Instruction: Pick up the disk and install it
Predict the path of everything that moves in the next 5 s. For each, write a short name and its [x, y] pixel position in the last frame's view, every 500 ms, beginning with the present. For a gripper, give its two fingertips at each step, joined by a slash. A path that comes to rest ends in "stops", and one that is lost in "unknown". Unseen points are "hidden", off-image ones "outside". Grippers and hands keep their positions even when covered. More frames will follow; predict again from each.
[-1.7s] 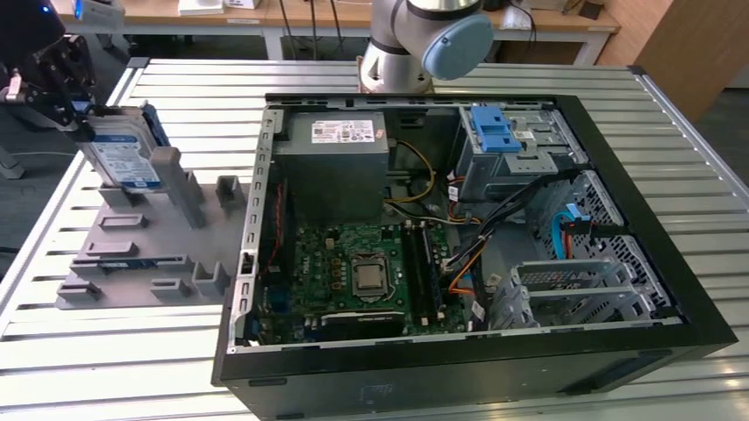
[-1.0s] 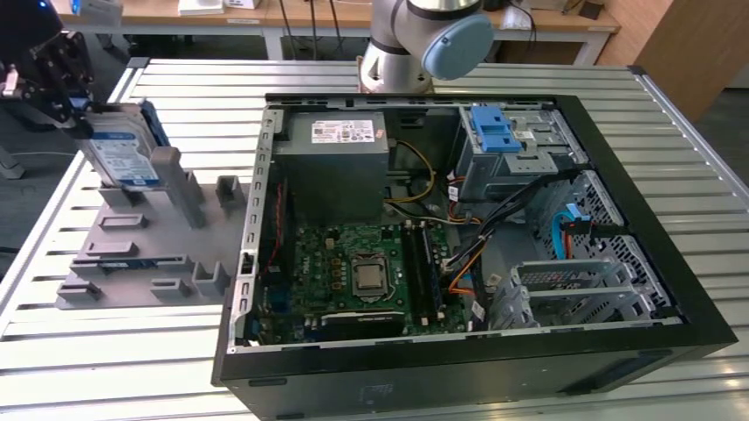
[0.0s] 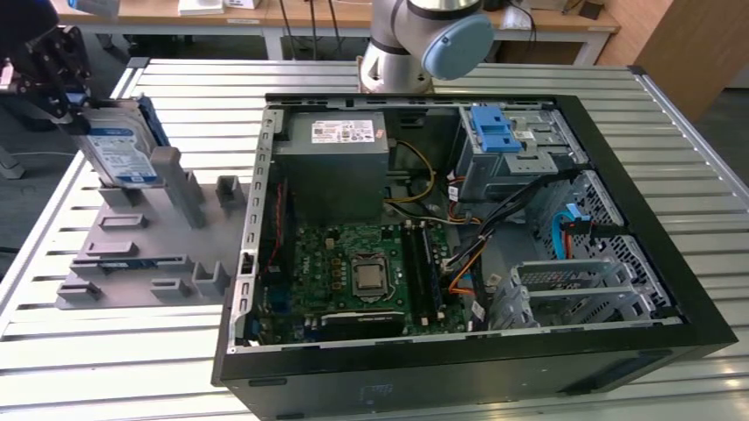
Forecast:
hard disk in blue caddy: [123, 144] [122, 142] [121, 141] [121, 139] [120, 137] [119, 135] [118, 134] [117, 132] [116, 130] stops
gripper: [90, 120]/[80, 134] [88, 118]/[79, 132] [87, 116]/[77, 130] [86, 114]/[76, 128] [84, 112]/[75, 126] [83, 110]/[73, 124] [82, 108]/[72, 122] [81, 107]/[71, 121] [80, 105]/[70, 119] stops

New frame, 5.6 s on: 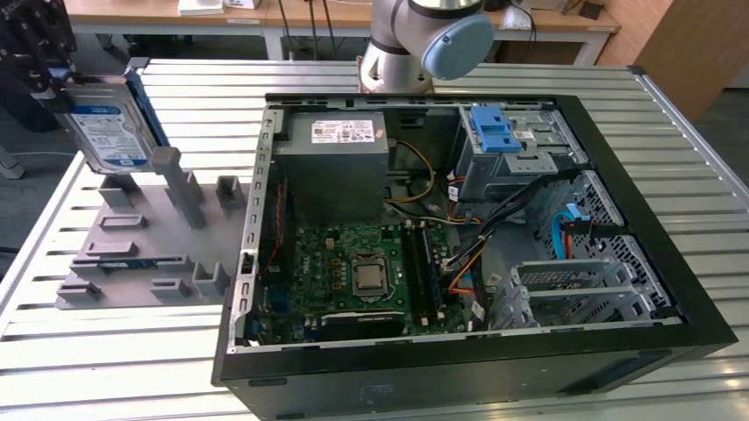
hard disk in blue caddy: [112, 124] [111, 122] [110, 120] [109, 118] [107, 116] [107, 115] [106, 112] [104, 111] [103, 108] stops
gripper: [75, 98]/[65, 112] [74, 95]/[63, 109] [72, 93]/[61, 106] [71, 90]/[60, 104] [70, 89]/[59, 103] [69, 88]/[58, 102] [68, 86]/[57, 100] [66, 84]/[55, 98] [65, 82]/[54, 96] stops

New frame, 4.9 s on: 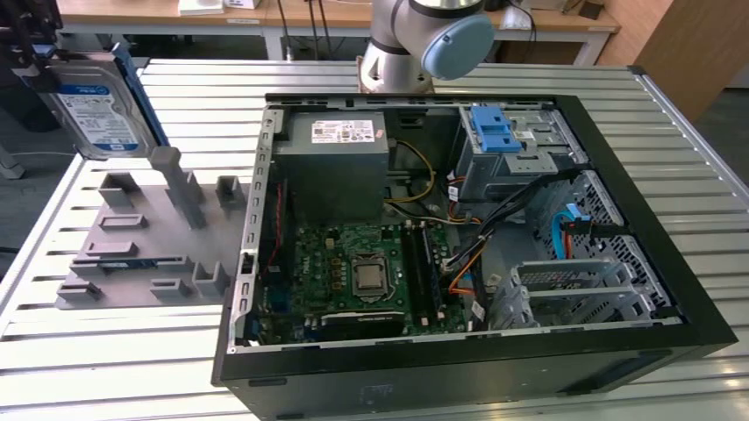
hard disk in blue caddy: [101, 104] [99, 101] [98, 98] [96, 96] [94, 93] [93, 90] [91, 85] [89, 82] [86, 78] [84, 74] [83, 69]
gripper: [62, 78]/[51, 91] [60, 74]/[49, 88] [58, 71]/[46, 85] [56, 69]/[44, 82] [54, 65]/[42, 78] [51, 61]/[39, 74] [49, 56]/[36, 70] [46, 52]/[33, 66] [43, 48]/[30, 61] [40, 43]/[27, 57] [37, 38]/[24, 52]

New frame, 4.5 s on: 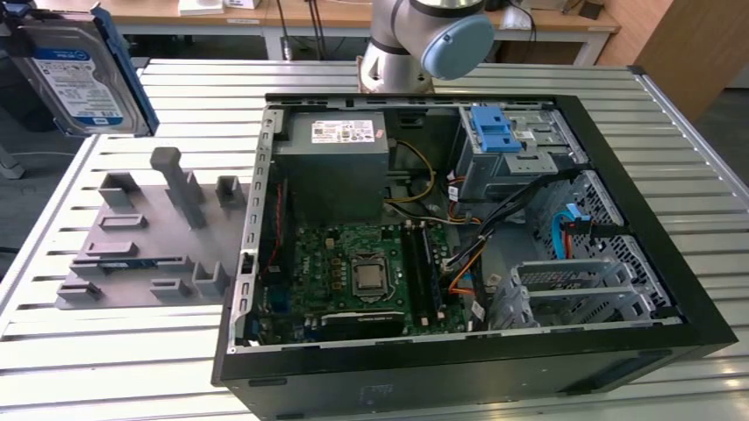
hard disk in blue caddy: [84, 74] [83, 69] [80, 65] [78, 60] [75, 54] [72, 49] [70, 44] [67, 39] [64, 33] [61, 27] [58, 20]
gripper: [40, 43]/[27, 57] [37, 38]/[24, 52] [33, 32]/[19, 46] [29, 26]/[15, 39] [25, 19]/[10, 32] [21, 13]/[6, 25] [16, 6]/[1, 18] outside outside outside outside

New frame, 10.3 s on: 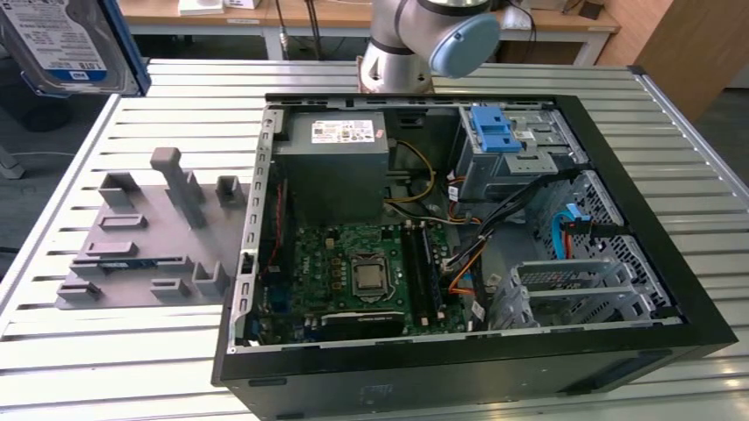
hard disk in blue caddy: [64, 19] [69, 21] [73, 26] [81, 30] [92, 33] [106, 34] [119, 36] [133, 37] [146, 39] [157, 42] [168, 44]
gripper: outside outside outside outside outside outside outside/[49, 0] outside/[65, 1] outside/[79, 4] outside/[91, 6] outside/[103, 9]

